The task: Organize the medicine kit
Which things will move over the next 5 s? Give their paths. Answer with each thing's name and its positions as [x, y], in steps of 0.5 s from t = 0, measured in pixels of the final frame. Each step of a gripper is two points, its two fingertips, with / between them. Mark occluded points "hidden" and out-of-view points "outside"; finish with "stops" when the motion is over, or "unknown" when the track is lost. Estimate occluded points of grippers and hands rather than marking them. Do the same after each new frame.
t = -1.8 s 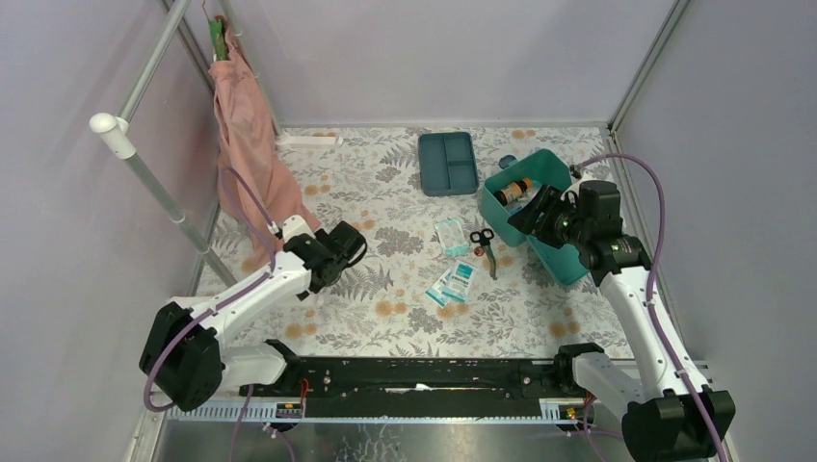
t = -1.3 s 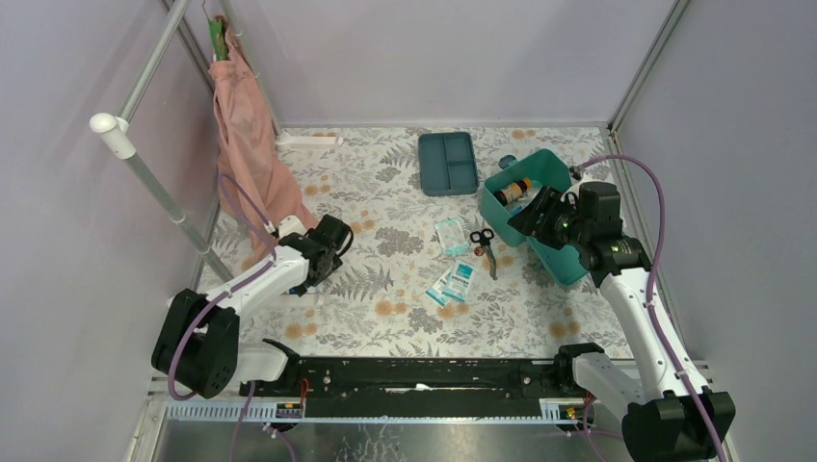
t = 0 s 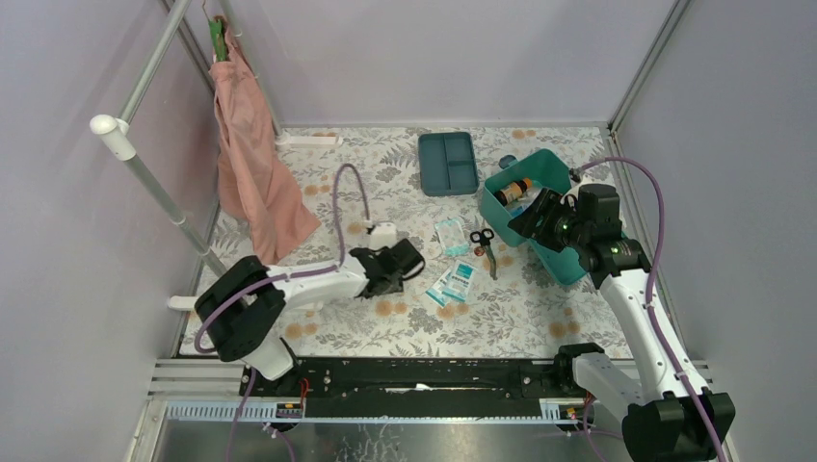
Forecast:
white and blue tube: hidden hidden [392, 277] [392, 277] [392, 275] [426, 250] [528, 191] [514, 198] [512, 202] [512, 202] hidden
robot's left gripper: [373, 283]/[391, 282] [378, 281]/[408, 281] [321, 246]/[351, 237] [312, 250]/[344, 244] [312, 250]/[344, 244] [312, 250]/[345, 244] [313, 250]/[345, 245] [314, 250]/[346, 245] [314, 250]/[348, 245] [311, 250]/[349, 244] [317, 246]/[355, 241]
robot's right gripper: [508, 223]/[527, 232] [507, 230]/[525, 239] [420, 266]/[445, 264] [381, 277]/[407, 269] [389, 277]/[404, 272] [405, 253]/[415, 252] [528, 173]/[537, 179] [511, 181]/[530, 196] [516, 173]/[541, 186] [512, 205]/[540, 215] [474, 223]/[501, 227]

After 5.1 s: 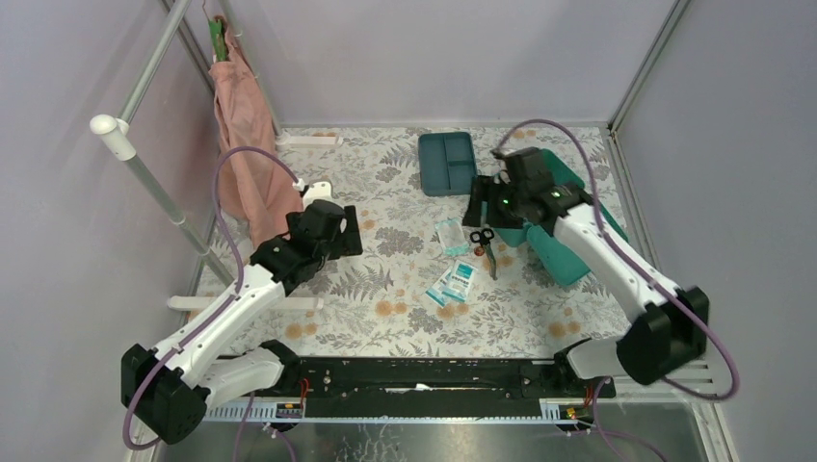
teal divided tray: [448, 163] [448, 163] [448, 163] [448, 163] [417, 197] [399, 229] [402, 254] stops
robot's left gripper: [317, 242]/[355, 238] [304, 246]/[342, 240] [306, 247]/[345, 241] [308, 248]/[346, 243] [308, 248]/[347, 243] [289, 248]/[328, 238] [289, 248]/[328, 237] [292, 248]/[331, 239] stops
robot's right gripper: [462, 221]/[489, 223] [430, 183]/[454, 182] [437, 170]/[457, 169] [437, 184]/[454, 183] [408, 210]/[424, 206] [391, 272]/[407, 266] [415, 238]/[440, 232] [463, 247]/[489, 245] [465, 254]/[487, 251] [468, 252]/[485, 250] [470, 252]/[480, 250]

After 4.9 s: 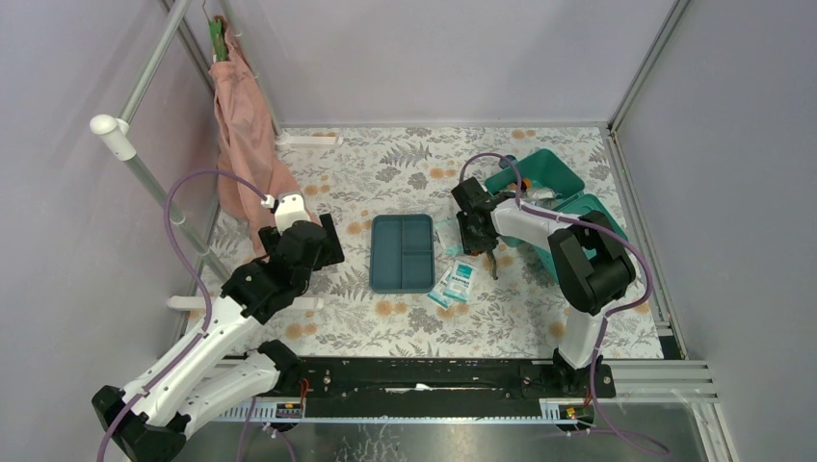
robot's right gripper: [470, 252]/[480, 251] [474, 222]/[485, 222] [518, 184]/[531, 187] [516, 187]/[539, 191] [462, 210]/[484, 208] [445, 238]/[472, 233] [455, 228]/[473, 224] [456, 230]/[470, 227] [455, 231]/[466, 229] [457, 230]/[461, 229] [459, 233]/[459, 233]

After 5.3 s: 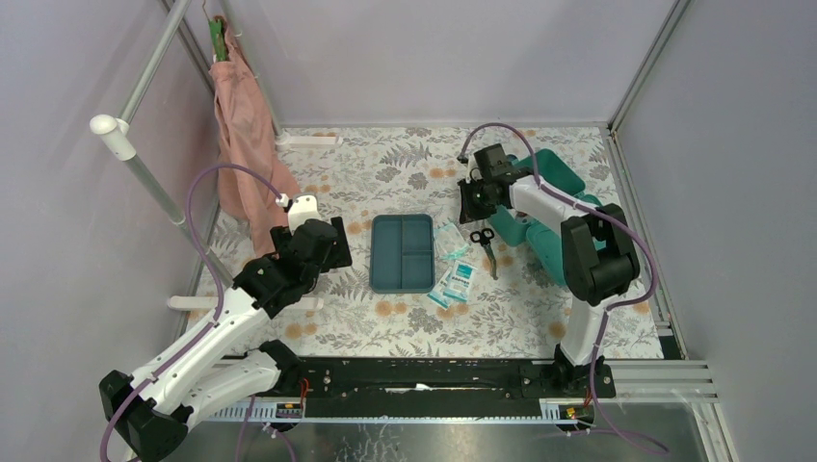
white bandage packet: [451, 239] [450, 238] [449, 237] [449, 237] [448, 237] [446, 237] [444, 238] [441, 239] [441, 231] [428, 232] [419, 232]
robot's left gripper: [304, 252]/[343, 246] [304, 252]/[344, 246] [307, 253]/[346, 247] [338, 258]/[374, 254] [354, 260]/[385, 256] [361, 264]/[379, 262] [363, 264]/[378, 262] [363, 264]/[378, 262] [364, 259]/[380, 257] [358, 254]/[378, 250] [354, 260]/[374, 257]
robot's right gripper: [460, 222]/[460, 222] [458, 226]/[466, 225] [454, 236]/[467, 234] [453, 235]/[466, 235] [452, 237]/[465, 236] [447, 241]/[460, 242] [445, 243]/[453, 245] [449, 245]/[450, 245] [454, 232]/[454, 232] [447, 229]/[447, 229] [427, 236]/[427, 236]

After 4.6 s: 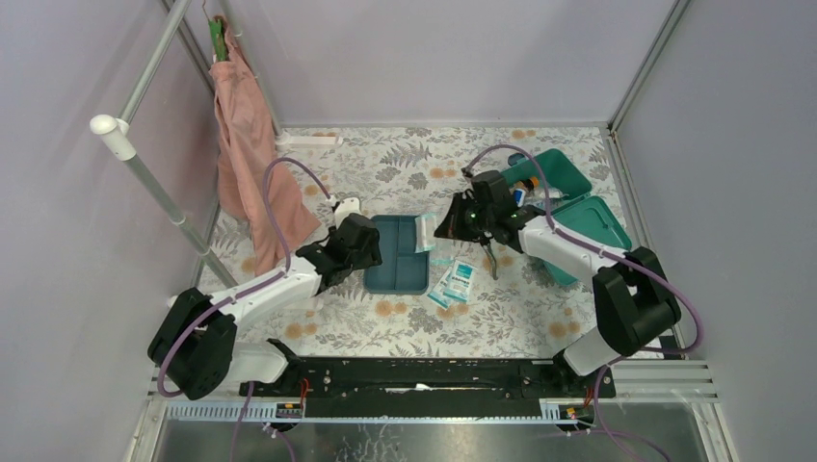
white bandage packet: [425, 232] [416, 232] [411, 237] stops
clear teal-edged bandage packet: [442, 248] [442, 248] [442, 248] [442, 248] [442, 248] [442, 248] [442, 248] [443, 248] [442, 247] [433, 241] [419, 236]
robot's right gripper: [436, 233]/[436, 233] [424, 234]/[424, 234] [424, 227]/[435, 230] [439, 229]/[461, 230] [437, 243]/[461, 243] [425, 245]/[452, 244] [431, 245]/[455, 243] [436, 246]/[453, 244] [435, 241]/[449, 240] [428, 232]/[441, 231] [411, 218]/[424, 218]

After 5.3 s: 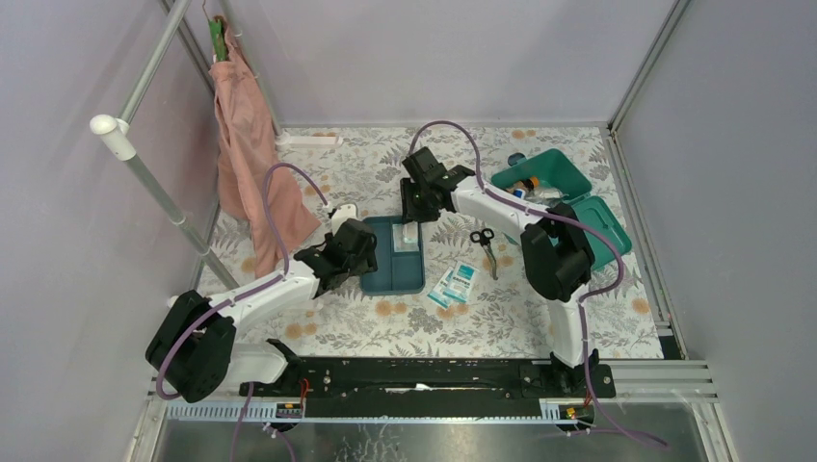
robot's left gripper: [351, 263]/[372, 259] [351, 263]/[372, 259] [351, 263]/[372, 259] [349, 261]/[370, 257] [349, 261]/[370, 258] [349, 262]/[370, 259] [349, 263]/[370, 259] [348, 261]/[369, 257] [343, 261]/[365, 257] [338, 258]/[362, 254] [323, 255]/[352, 251]
robot's right gripper: [402, 222]/[415, 221] [396, 226]/[417, 225] [393, 224]/[417, 222] [392, 218]/[412, 217] [395, 219]/[406, 218] [400, 226]/[410, 225] [405, 236]/[415, 234] [433, 235]/[461, 236] [448, 258]/[482, 256] [445, 262]/[476, 260] [444, 272]/[474, 271]

